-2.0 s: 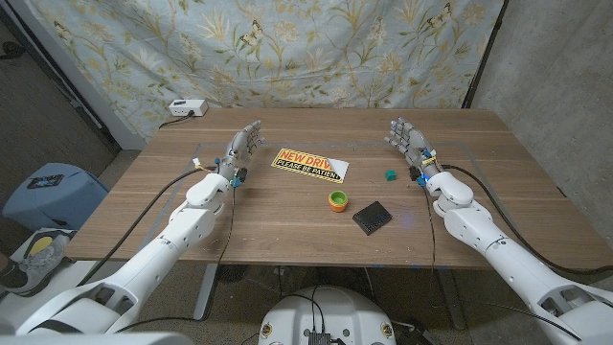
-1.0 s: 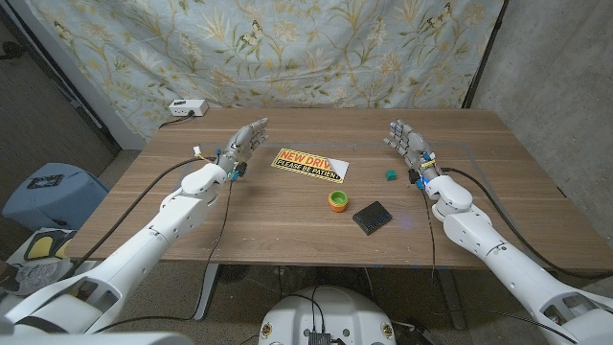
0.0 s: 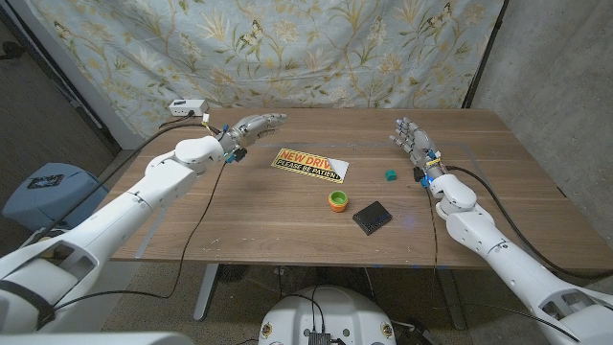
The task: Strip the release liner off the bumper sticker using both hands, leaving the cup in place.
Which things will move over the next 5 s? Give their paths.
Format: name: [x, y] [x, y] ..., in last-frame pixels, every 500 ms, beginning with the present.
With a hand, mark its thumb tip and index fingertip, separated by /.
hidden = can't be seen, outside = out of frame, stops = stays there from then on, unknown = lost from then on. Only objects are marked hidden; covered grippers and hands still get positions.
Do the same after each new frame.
left hand: [274, 130]/[285, 117] [281, 131]/[292, 118] [288, 131]/[298, 119] [291, 138]/[300, 125] [287, 138]/[299, 125] [287, 137]/[301, 124] [290, 137]/[307, 126] [295, 137]/[314, 127] [301, 140]/[322, 131] [305, 145]/[326, 133] [307, 146]/[329, 134]
right hand: [390, 137]/[397, 121] [392, 136]/[399, 119] [394, 134]/[401, 118] [397, 136]/[405, 119] [400, 136]/[409, 120] [404, 137]/[413, 121] [410, 136]/[419, 121] [417, 137]/[427, 121] [421, 134]/[433, 119] stops

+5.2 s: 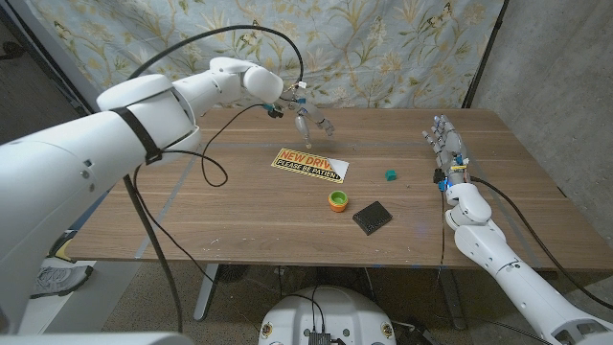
left hand: [308, 147]/[330, 134] [313, 148]/[335, 136] [317, 151]/[339, 140] [320, 155]/[342, 146] [321, 158]/[343, 152] [320, 161]/[342, 157] [316, 161]/[338, 158] stops

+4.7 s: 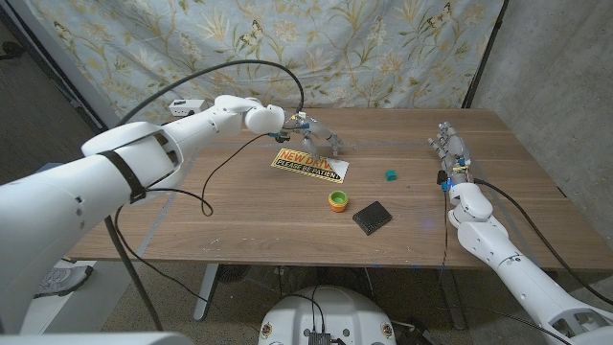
yellow bumper sticker with white liner: [310, 165] [310, 165] [310, 165] [310, 165] [310, 165] [310, 164] [310, 164] [312, 163] [314, 160] [317, 159] [322, 158]
left hand: [317, 159]/[335, 155] [318, 162]/[335, 159] [320, 163]/[335, 162] [322, 163]/[335, 162] [324, 161]/[334, 163] [326, 159]/[333, 160] [327, 156]/[334, 157] [329, 154]/[335, 155] [331, 151]/[337, 152] [334, 148]/[340, 149] [338, 145]/[344, 146]
right hand: [429, 140]/[440, 125] [430, 142]/[441, 127] [431, 145]/[443, 130] [433, 147]/[444, 132] [434, 149]/[446, 134] [435, 151]/[446, 136] [433, 152]/[444, 137] [431, 150]/[441, 135] [429, 145]/[439, 130] [425, 142]/[435, 125] [420, 138]/[428, 121]

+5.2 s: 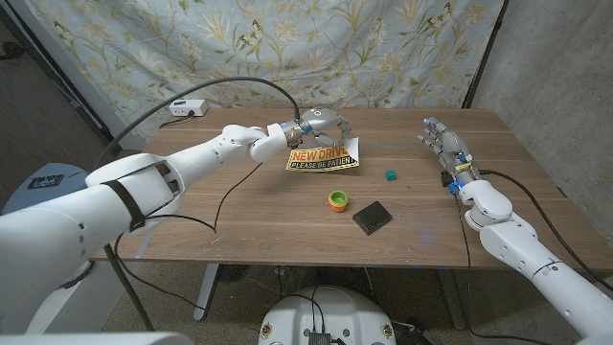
yellow bumper sticker with white liner: [324, 157] [328, 156] [333, 155] [338, 155] [342, 154] [345, 152] [347, 152] [350, 154] [353, 155] [355, 157] [360, 158]
left hand: [339, 144]/[346, 145] [342, 141]/[348, 141] [346, 139]/[352, 137] [349, 136]/[356, 135] [353, 134]/[359, 132] [355, 131]/[361, 130] [358, 131]/[363, 130] [361, 133]/[367, 131] [365, 134]/[370, 131] [369, 132]/[375, 129] [374, 132]/[380, 129]
right hand: [419, 137]/[425, 120] [414, 135]/[420, 118] [410, 135]/[415, 118] [407, 136]/[410, 119] [401, 138]/[404, 121] [394, 141]/[396, 124] [390, 143]/[390, 126] [388, 144]/[386, 129] stops

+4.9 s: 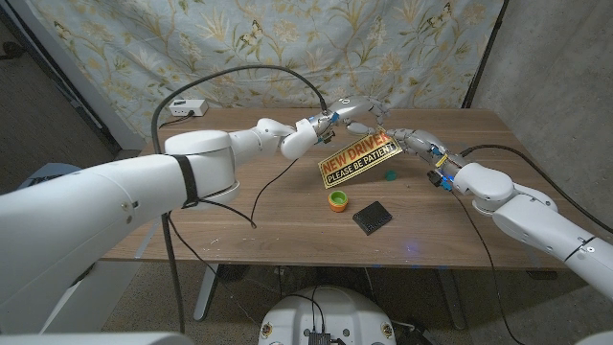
yellow bumper sticker with white liner: [359, 158] [364, 159] [369, 159] [373, 160] [372, 159] [372, 158] [370, 158] [370, 157] [371, 154] stops

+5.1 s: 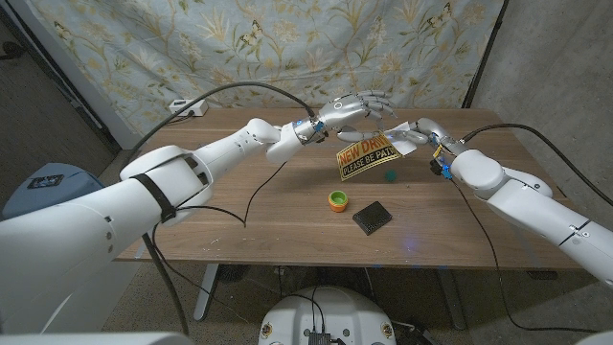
yellow bumper sticker with white liner: [374, 152] [374, 152] [374, 151] [375, 150] [378, 154] [380, 154] [383, 153] [386, 150] [390, 148] stops
left hand: [373, 135]/[380, 131] [372, 135]/[379, 131] [371, 135]/[379, 131] [371, 135]/[378, 131] [370, 135]/[378, 131] [369, 135]/[377, 131] [368, 133]/[375, 130] [367, 130]/[374, 127] [365, 127]/[372, 125] [361, 126]/[368, 123] [358, 125]/[365, 122]
right hand: [392, 135]/[397, 131] [393, 134]/[400, 130] [394, 133]/[402, 129] [396, 132]/[403, 127] [398, 131]/[406, 127] [400, 130]/[408, 126] [404, 127]/[411, 124] [407, 125]/[415, 122] [411, 125]/[420, 121] stops

